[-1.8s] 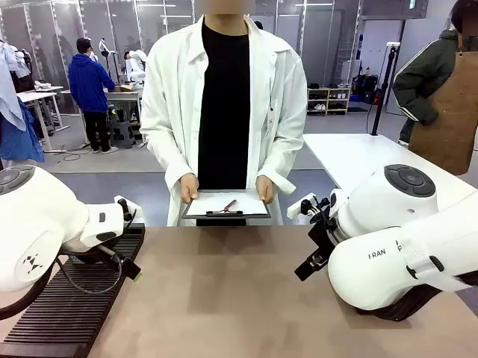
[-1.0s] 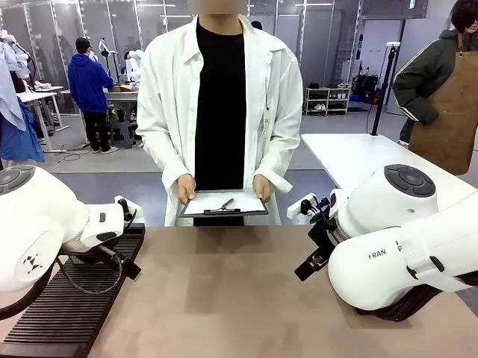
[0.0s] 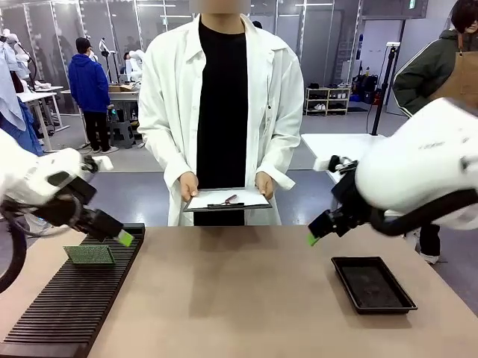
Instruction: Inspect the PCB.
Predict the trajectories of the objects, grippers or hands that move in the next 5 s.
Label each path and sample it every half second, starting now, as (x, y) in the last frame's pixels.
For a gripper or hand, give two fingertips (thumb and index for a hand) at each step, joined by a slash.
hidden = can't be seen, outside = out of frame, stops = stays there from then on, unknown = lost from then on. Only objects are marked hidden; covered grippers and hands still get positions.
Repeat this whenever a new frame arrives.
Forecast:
clipboard with white paper: (228, 199) (229, 199) (229, 199) (228, 200) (227, 201) (227, 200) (228, 200) (228, 199) (229, 197) (231, 194) (234, 191)
purple pen: (230, 200) (232, 200) (232, 200) (231, 200) (230, 201) (230, 200) (231, 200) (231, 199) (232, 197) (234, 194) (236, 191)
hand on the right: (262, 192)/(267, 198) (264, 192)/(269, 198) (264, 193)/(269, 199) (264, 194)/(268, 200) (264, 195)/(267, 201) (264, 195)/(268, 200) (264, 194)/(268, 200) (264, 193)/(268, 199) (264, 191)/(269, 197) (265, 187)/(269, 194) (263, 180)/(269, 189)
robot's left gripper: (128, 239)/(106, 235) (52, 204)/(53, 220) outside outside outside outside outside (35, 257)/(23, 242) (49, 256)/(37, 241) (39, 261)/(35, 241) (43, 252)/(54, 227)
robot's right gripper: (340, 234)/(313, 240) (395, 228)/(382, 212) (454, 245)/(455, 219) (463, 247)/(466, 219) stops

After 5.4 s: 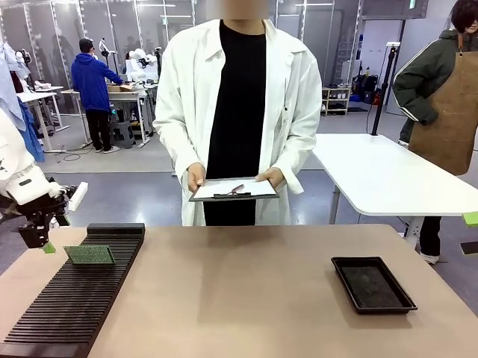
green circuit board: (90, 255) (90, 255) (90, 255) (90, 254) (91, 253) (88, 238) (90, 218) (99, 201) (128, 188) (140, 189) (140, 189)
clipboard with white paper: (235, 189) (232, 189) (229, 190) (219, 191) (214, 192) (213, 192) (216, 191) (222, 189) stops
purple pen: (237, 189) (235, 189) (231, 189) (221, 190) (217, 191) (216, 192) (219, 190) (225, 188) (224, 187) (229, 188) (226, 193)
hand on the left: (199, 183)/(195, 191) (199, 183)/(193, 190) (197, 182)/(190, 189) (189, 183)/(182, 190) (184, 184)/(177, 191) (182, 184)/(175, 192) (185, 183)/(178, 191) (190, 182)/(183, 189) (189, 181)/(183, 189) (194, 182)/(187, 190) (191, 182)/(184, 192)
hand on the right: (256, 179)/(266, 189) (254, 181)/(265, 190) (250, 182)/(262, 192) (242, 183)/(254, 193) (239, 185)/(250, 194) (237, 185)/(249, 195) (239, 184)/(251, 193) (244, 182)/(255, 192) (244, 181)/(255, 191) (252, 183)/(260, 192) (252, 184)/(260, 194)
robot's left gripper: (51, 252)/(66, 226) (66, 257)/(77, 231) (75, 258)/(79, 248) (76, 254)/(77, 254) (76, 257)/(77, 256) (73, 246)/(73, 245) (71, 233)/(71, 232) (88, 212)/(88, 213) (125, 196)/(125, 197) (139, 195)/(140, 196) (139, 196)/(139, 197)

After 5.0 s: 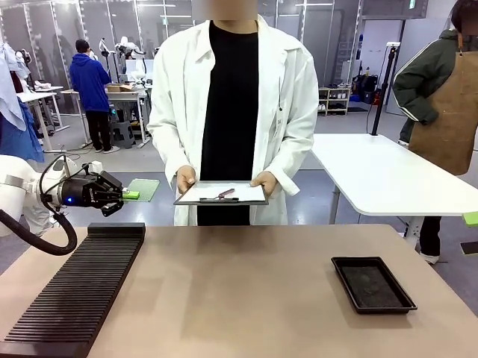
green circuit board: (140, 189) (140, 189) (140, 189) (140, 190) (140, 190) (144, 186) (148, 181) (152, 176) (211, 159) (232, 136) (236, 127)
clipboard with white paper: (222, 192) (228, 195) (238, 192) (244, 187) (247, 182) (244, 182) (240, 184) (236, 186) (243, 187) (243, 184) (233, 179)
purple pen: (226, 193) (233, 196) (241, 192) (246, 185) (250, 178) (247, 179) (243, 182) (239, 186) (246, 188) (246, 184) (236, 178)
hand on the left: (191, 182)/(184, 192) (180, 186)/(187, 197) (152, 180)/(166, 193) (140, 177)/(150, 186) (142, 181)/(148, 181) (146, 177)/(152, 177) (151, 173)/(157, 172) (155, 168)/(162, 168) (210, 153)/(209, 160) (221, 126)/(220, 134) (220, 120)/(223, 128)
hand on the right: (252, 184)/(260, 194) (256, 185)/(265, 196) (265, 183)/(273, 193) (267, 177)/(270, 189) (264, 169)/(260, 184) (263, 170)/(262, 184) (262, 173)/(266, 185) (262, 176)/(271, 186) (268, 178)/(278, 188) (268, 175)/(278, 185) (259, 172)/(260, 186)
robot's left gripper: (139, 196)/(139, 197) (139, 196)/(139, 197) (139, 196)/(139, 197) (139, 196)/(139, 197) (140, 196)/(140, 197) (140, 196)/(140, 197) (135, 184)/(137, 208) (134, 182)/(136, 208) stops

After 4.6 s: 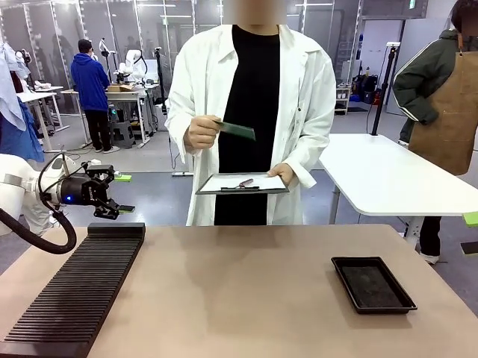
green circuit board: (234, 131) (236, 126) (235, 137) (233, 138) (231, 130) (230, 123) (230, 117) (234, 114) (247, 121) (257, 146) (249, 161)
clipboard with white paper: (243, 183) (230, 177) (228, 180) (228, 183) (226, 184) (227, 183) (228, 181) (232, 179) (240, 176) (245, 178) (239, 183)
purple pen: (246, 183) (233, 177) (231, 179) (231, 182) (229, 183) (230, 182) (231, 181) (235, 178) (243, 174) (247, 177) (243, 182)
hand on the left: (220, 120)/(220, 128) (220, 119)/(224, 128) (218, 130)/(223, 138) (218, 131)/(222, 139) (221, 124)/(221, 133) (218, 123)/(220, 130) (214, 123)/(219, 129) (219, 123)/(226, 129) (236, 126)/(244, 134) (249, 143)/(252, 151) (242, 156)/(246, 165)
hand on the right: (268, 175)/(278, 184) (257, 171)/(256, 186) (254, 173)/(253, 189) (253, 174)/(254, 189) (251, 175)/(256, 188) (251, 174)/(255, 187) (252, 172)/(254, 188) (256, 170)/(254, 187) (263, 168)/(257, 185) (267, 171)/(262, 187) (263, 174)/(264, 188)
robot's left gripper: (132, 181)/(135, 208) (132, 181)/(135, 208) (123, 171)/(126, 199) (25, 171)/(39, 205) outside outside stops

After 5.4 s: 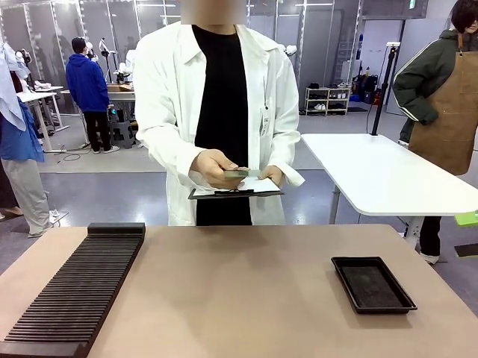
green circuit board: (243, 173) (249, 171) (256, 169) (261, 168) (261, 168) (262, 167) (265, 168) (266, 171) (267, 173) stops
clipboard with white paper: (235, 187) (240, 188) (244, 189) (248, 189) (248, 190) (248, 190) (251, 190) stops
purple pen: (239, 186) (244, 188) (248, 190) (252, 191) (251, 191) (251, 192) (254, 192) stops
hand on the left: (237, 167)/(242, 176) (242, 165)/(249, 173) (247, 164)/(256, 170) (251, 163)/(262, 167) (252, 163)/(264, 168) (252, 162)/(263, 166) (255, 163)/(263, 168) (256, 163)/(264, 168) (256, 163)/(268, 165) stops
hand on the right: (260, 177)/(265, 189) (264, 178)/(270, 190) (268, 179)/(276, 190) (272, 181)/(280, 190) (272, 181)/(280, 190) (271, 181)/(280, 190) (274, 181)/(282, 190) stops
robot's right gripper: (457, 251)/(457, 221) (400, 230)/(394, 191) (346, 200)/(340, 158) (309, 197)/(305, 154) (273, 204)/(268, 160) (257, 189)/(256, 162) (254, 181)/(254, 168) (253, 174)/(253, 173) (255, 178)/(255, 177) stops

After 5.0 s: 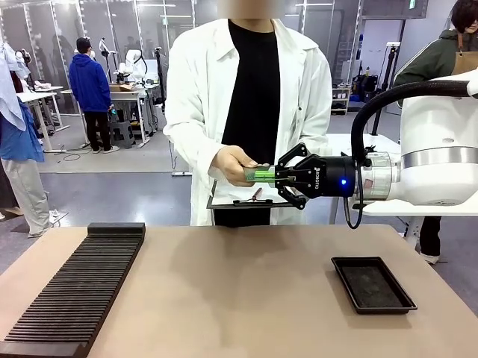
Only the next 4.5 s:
green circuit board: (267, 175) (267, 174) (267, 174) (267, 174) (276, 176) (300, 182) (356, 210) (367, 239) (365, 266) (365, 269)
clipboard with white paper: (254, 192) (251, 196) (248, 197) (247, 195) (244, 191) (241, 185) (249, 186) (249, 186) (231, 182) (223, 183)
purple pen: (257, 194) (255, 196) (252, 197) (250, 197) (242, 190) (227, 174) (256, 164) (247, 161) (226, 158) (206, 159)
hand on the left: (257, 164)/(268, 166) (246, 150)/(257, 178) (241, 150)/(249, 186) (243, 169)/(245, 188) (238, 178)/(238, 186) (224, 172)/(228, 177) (259, 161)/(259, 168) (250, 158)/(250, 166) (229, 156)/(229, 163) (209, 156)/(209, 164)
hand on the right: (276, 182)/(285, 192) (271, 182)/(280, 193) (269, 182)/(278, 193) (269, 182)/(277, 193) (269, 181)/(275, 193) (267, 175)/(271, 191) (273, 177)/(277, 195) (273, 177)/(274, 194) (256, 173)/(255, 190) (247, 172)/(246, 189)
robot's right gripper: (254, 177)/(254, 176) (254, 177)/(254, 176) (254, 177)/(254, 176) (254, 177)/(254, 176) (254, 177)/(254, 176) (294, 188)/(294, 187) (357, 221)/(357, 220) (365, 252)/(364, 251) (365, 278)/(364, 277) (365, 281)/(365, 280)

